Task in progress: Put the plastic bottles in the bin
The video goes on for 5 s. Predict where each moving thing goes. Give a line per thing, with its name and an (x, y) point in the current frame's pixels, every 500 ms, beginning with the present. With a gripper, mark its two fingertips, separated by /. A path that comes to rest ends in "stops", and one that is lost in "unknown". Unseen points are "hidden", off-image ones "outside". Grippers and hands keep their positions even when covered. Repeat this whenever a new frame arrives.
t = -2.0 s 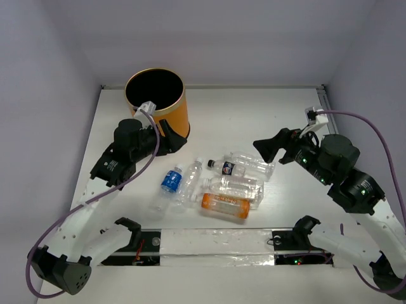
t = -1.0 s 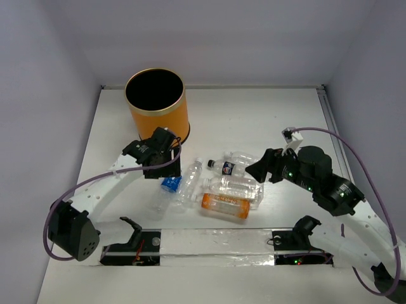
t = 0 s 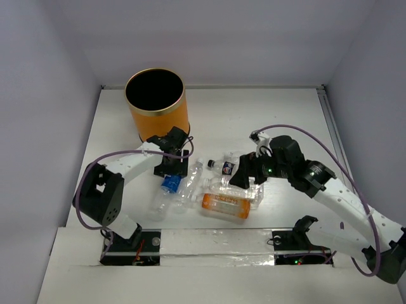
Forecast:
blue-label bottle: (166, 191) (162, 186) (160, 168) (158, 124) (147, 76) (149, 78) (153, 104) (154, 111) stops
orange-label bottle: (221, 205) (221, 205) (221, 205) (221, 206) (221, 209) (221, 211) (222, 205) (203, 146) (172, 70) (156, 75) (153, 96)
robot's left gripper: (165, 175)/(181, 176) (163, 174)/(176, 174) (160, 157)/(173, 156) (152, 108)/(165, 105) (132, 56)/(145, 49) (134, 57)/(147, 51) (135, 65)/(156, 56) (134, 98)/(146, 94) (155, 160)/(174, 155) (166, 175)/(185, 171) (174, 181)/(194, 179)
robot's right gripper: (229, 181)/(243, 174) (219, 196)/(231, 185) (207, 206)/(217, 191) (202, 209)/(212, 192) (202, 215)/(212, 198) (202, 217)/(212, 202) (201, 210)/(211, 196) (183, 128)/(197, 115) (153, 51)/(167, 50) (148, 47)/(163, 52) (177, 72)/(183, 73)

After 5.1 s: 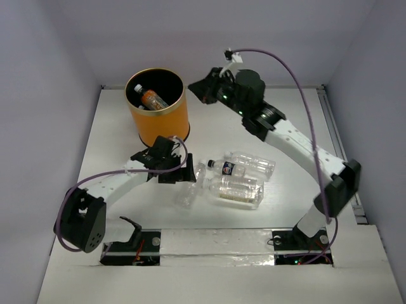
slim clear bottle with white cap: (192, 185) (189, 183) (186, 156) (178, 105) (160, 78) (159, 87) (159, 91) stops
large clear square bottle: (235, 191) (235, 191) (235, 191) (234, 192) (232, 195) (228, 198) (224, 200) (207, 174) (178, 108) (164, 57) (166, 69)
robot's left gripper: (176, 181)/(195, 181) (186, 176)/(201, 177) (186, 157)/(198, 158) (163, 80)/(176, 77) (149, 64)/(161, 59) (141, 72)/(163, 66) (139, 78)/(162, 71) (131, 97)/(155, 92) (116, 116)/(139, 108) (131, 133)/(152, 125) (128, 125)/(149, 117)
robot's right gripper: (189, 85)/(189, 85) (222, 167)/(238, 161) (223, 180)/(240, 171) (224, 184)/(241, 175) (224, 196)/(240, 189) (217, 198)/(235, 190) (212, 201)/(231, 193) (206, 193)/(223, 185) (159, 89)/(181, 83) (153, 52)/(173, 52) (154, 69)/(175, 65)

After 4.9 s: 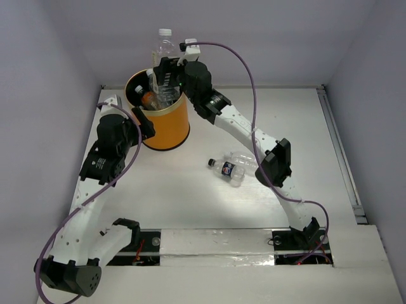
large clear square bottle: (166, 68) (166, 73) (158, 71) (154, 84) (150, 89) (145, 88) stops
robot's left gripper: (130, 130)/(151, 122) (125, 117)/(148, 108) (128, 112)/(150, 102) (121, 103)/(143, 91) (123, 96)/(146, 84) (151, 86)/(157, 84) (219, 147)/(221, 147) (216, 174)/(234, 164) (216, 174)/(234, 162) (216, 171)/(233, 160) (216, 168)/(227, 163)
robot's right gripper: (155, 68)/(175, 65) (155, 77)/(175, 71) (148, 77)/(168, 71) (143, 88)/(162, 83) (139, 102)/(159, 94) (171, 76)/(192, 69) (244, 141)/(244, 141) (250, 152)/(260, 152) (242, 161)/(260, 157) (239, 167)/(256, 162) (235, 155)/(254, 152)

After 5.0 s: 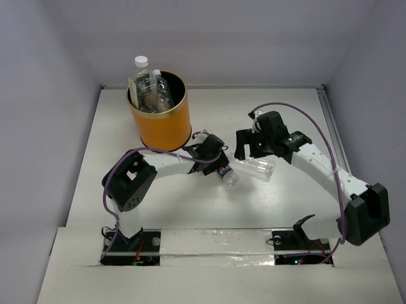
small Pepsi bottle: (224, 170) (212, 149) (180, 72) hidden hidden (174, 90) (173, 89) (172, 88) (172, 87) (173, 90) (174, 92)
clear bottle with blue-topped cap: (251, 164) (251, 164) (251, 164) (251, 169) (249, 171) (225, 119) (172, 74) (156, 75) (154, 91) (153, 93) (161, 95)
robot's left gripper: (215, 168)/(227, 163) (200, 141)/(213, 137) (167, 60)/(183, 55) (159, 69)/(174, 67) (161, 86)/(175, 84) (156, 67)/(183, 62) (133, 71)/(159, 58) (130, 94)/(155, 81) (130, 97)/(156, 85) (135, 107)/(159, 96) (133, 115)/(158, 104)
robot's right gripper: (235, 155)/(254, 152) (238, 158)/(258, 153) (233, 160)/(251, 154) (232, 164)/(246, 160) (228, 163)/(241, 160) (213, 106)/(222, 104) (171, 56)/(176, 55) (150, 78)/(160, 76) (145, 85)/(158, 80) (144, 88)/(157, 85) (153, 93)/(165, 91)

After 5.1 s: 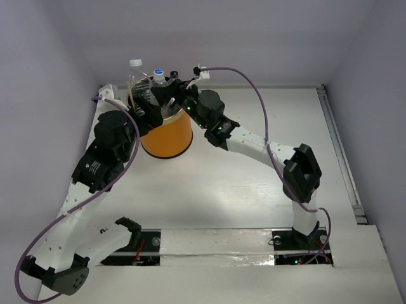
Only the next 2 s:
clear bottle with blue-topped cap: (162, 96) (159, 96) (155, 98) stops
robot's left gripper: (134, 118)/(159, 107) (134, 115)/(158, 104) (127, 107)/(152, 95) (119, 92)/(145, 80) (107, 82)/(135, 69)
robot's right gripper: (153, 93)/(165, 91) (146, 108)/(165, 104) (153, 116)/(172, 111) (206, 121)/(207, 121) (317, 98)/(337, 106)

